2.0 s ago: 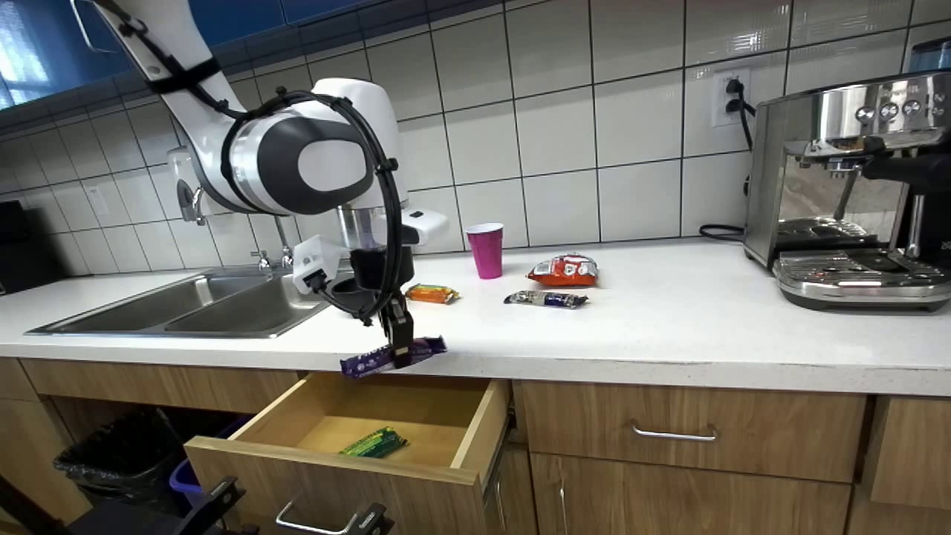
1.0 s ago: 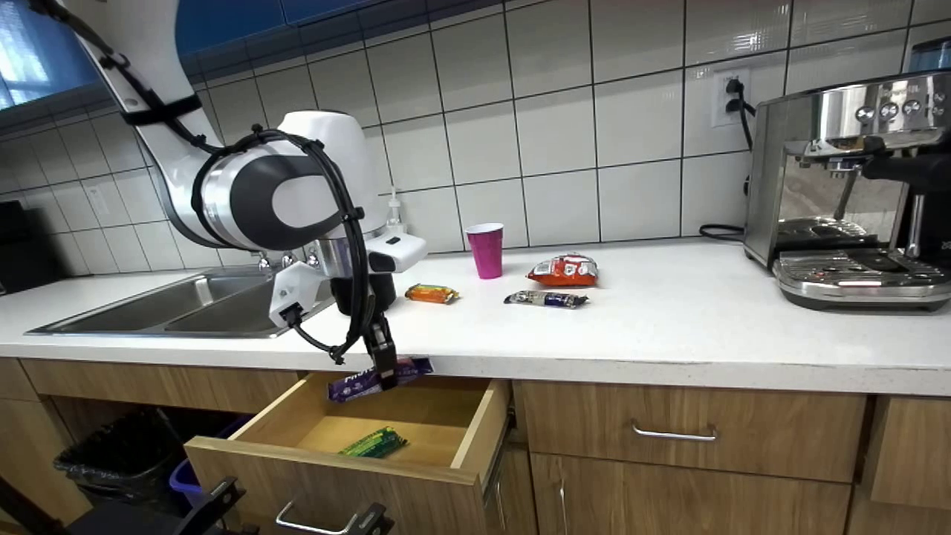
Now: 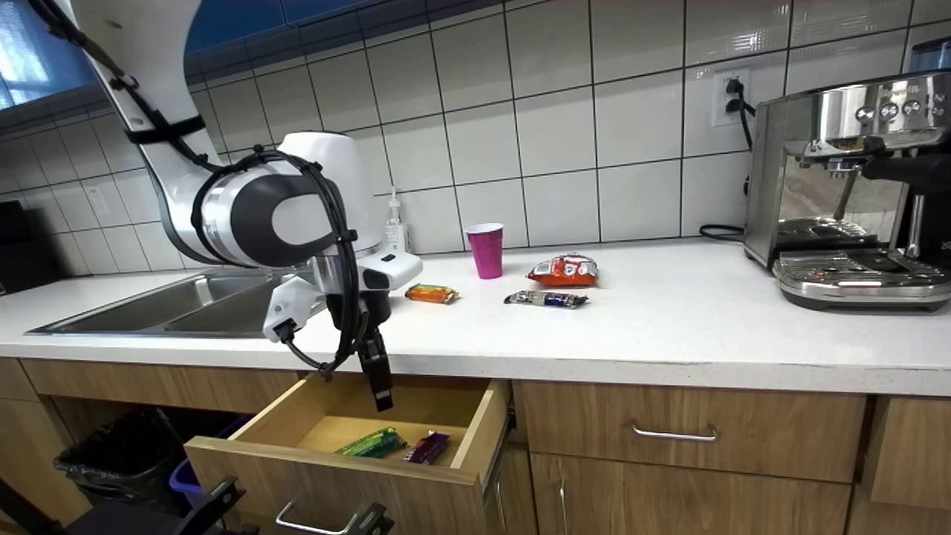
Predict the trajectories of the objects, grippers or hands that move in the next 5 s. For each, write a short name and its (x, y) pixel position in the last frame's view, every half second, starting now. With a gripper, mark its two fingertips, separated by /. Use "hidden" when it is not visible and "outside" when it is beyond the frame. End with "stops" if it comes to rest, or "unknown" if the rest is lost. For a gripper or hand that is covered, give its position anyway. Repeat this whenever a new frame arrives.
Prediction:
gripper: (385, 407)/(378, 389) (387, 386)/(374, 356) (388, 356)/(372, 328) (397, 324)/(377, 301) (409, 293)/(386, 274) (423, 282)/(400, 266) (434, 283)/(411, 268) (433, 280)/(416, 266) (433, 288)/(422, 273) (434, 294)/(428, 278) (435, 294)/(430, 279)

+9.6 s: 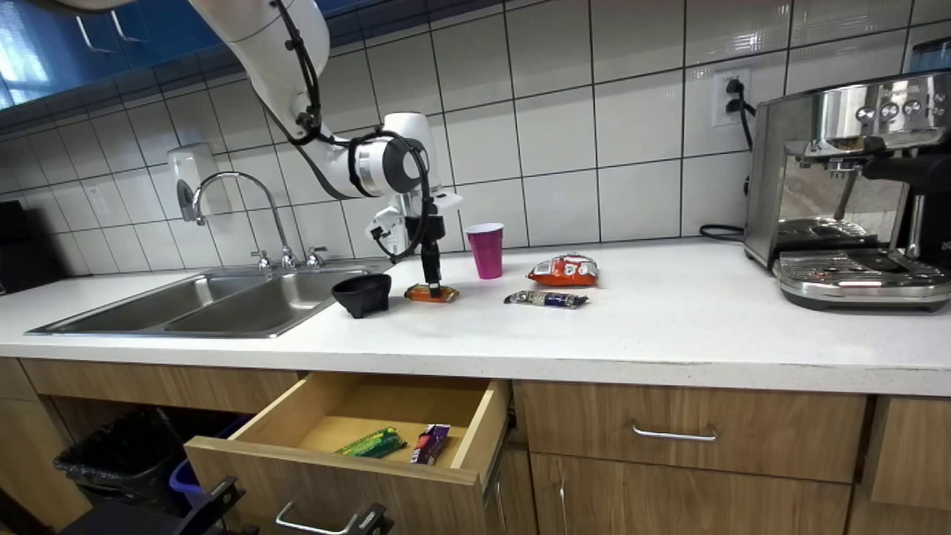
orange snack bar: (431, 294) (431, 294) (431, 293) (430, 293) (426, 291) (421, 289) (413, 290) (403, 296) (393, 308) (377, 327) (363, 341)
gripper: (437, 297)/(437, 281) (439, 300)/(438, 284) (440, 300)/(440, 290) (440, 299)/(440, 291) (436, 298)/(435, 290) (432, 295)/(432, 287) (423, 297)/(422, 287) (416, 302)/(414, 292) (407, 316)/(405, 304) (393, 334)/(391, 321) (371, 356)/(371, 340)

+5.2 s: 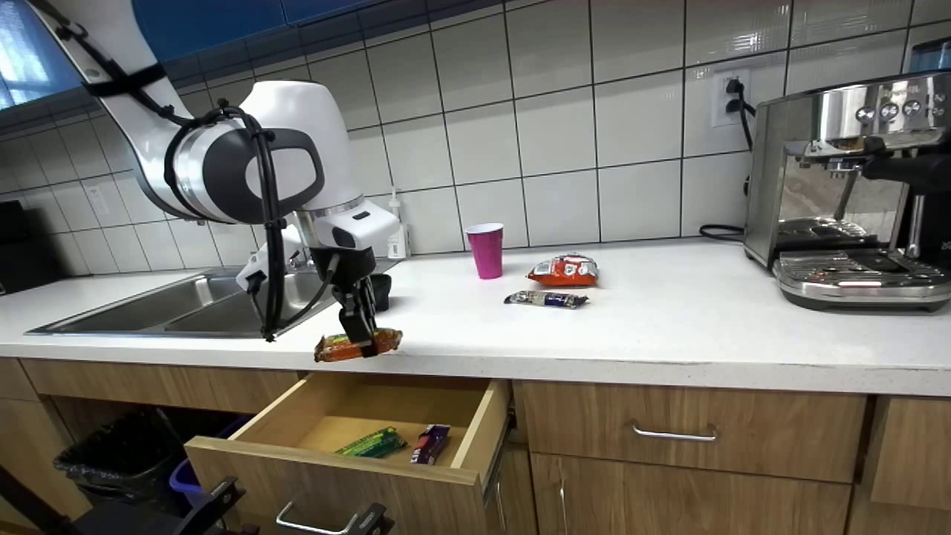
orange snack bar: (358, 345) (360, 351) (361, 357) (361, 371) (363, 380) (379, 411) (395, 441) (401, 453) stops
gripper: (371, 354)/(372, 338) (372, 357)/(373, 341) (374, 366)/(376, 350) (374, 380)/(376, 364) (374, 391)/(377, 375) (372, 397)/(377, 369) (372, 391)/(377, 356) (374, 376)/(379, 341) (387, 350)/(391, 316) (409, 313)/(411, 283) (438, 288)/(439, 259)

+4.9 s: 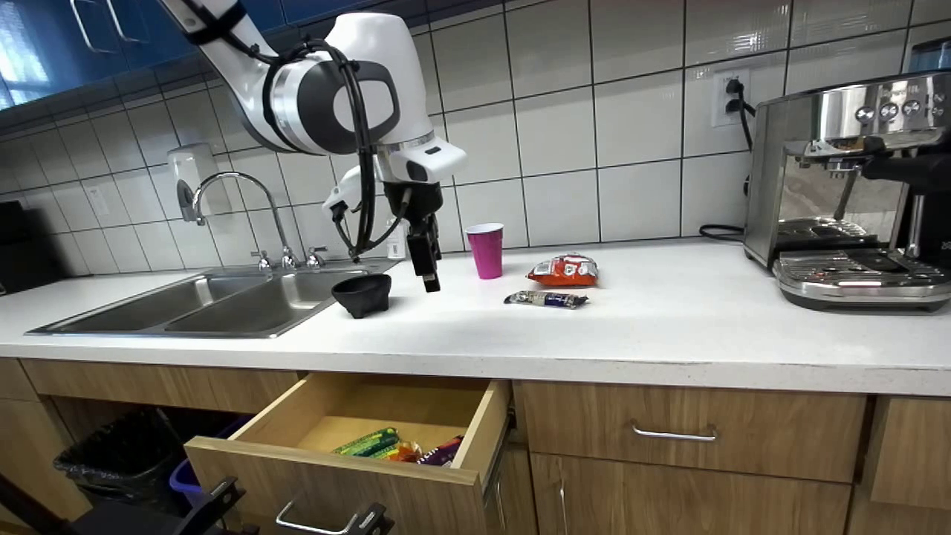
gripper: (434, 290)/(435, 261) (464, 281)/(464, 254) (487, 278)/(486, 253) (503, 282)/(502, 259) (521, 284)/(519, 262) (535, 293)/(533, 272) (545, 301)/(544, 280) (548, 304)/(546, 283) (548, 305)/(547, 286) (548, 307)/(548, 288) (548, 308)/(548, 298)

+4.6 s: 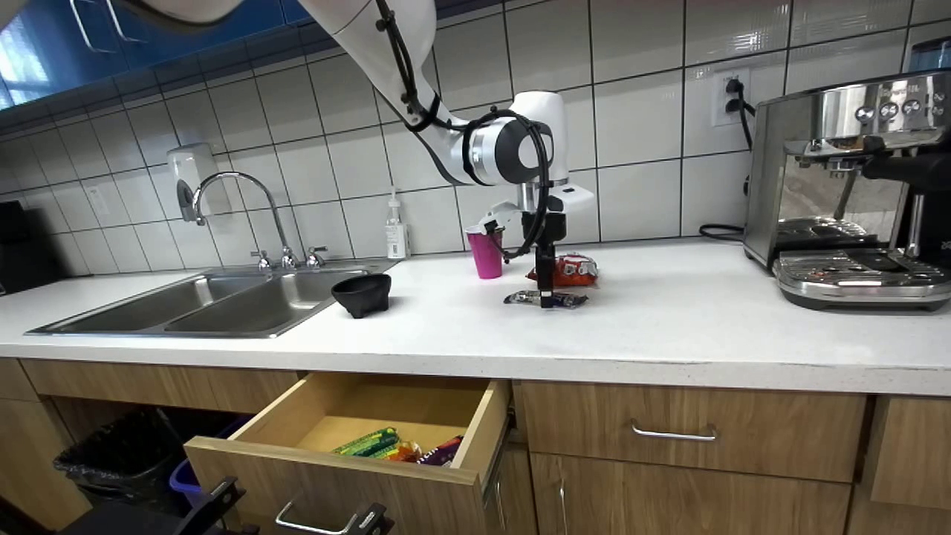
blue and silver snack bar: (545, 299) (545, 297) (531, 297) (516, 297) (501, 297) (471, 312) (443, 330) (420, 352) (400, 376) (401, 379) (415, 434)
gripper: (548, 308)/(548, 290) (549, 306)/(549, 299) (547, 304)/(547, 298) (530, 298)/(530, 292) (505, 306)/(506, 299) (475, 321)/(477, 313) (446, 339)/(449, 330) (419, 363)/(422, 353) (400, 387)/(405, 377) (404, 389)/(407, 378) (401, 396)/(408, 374)

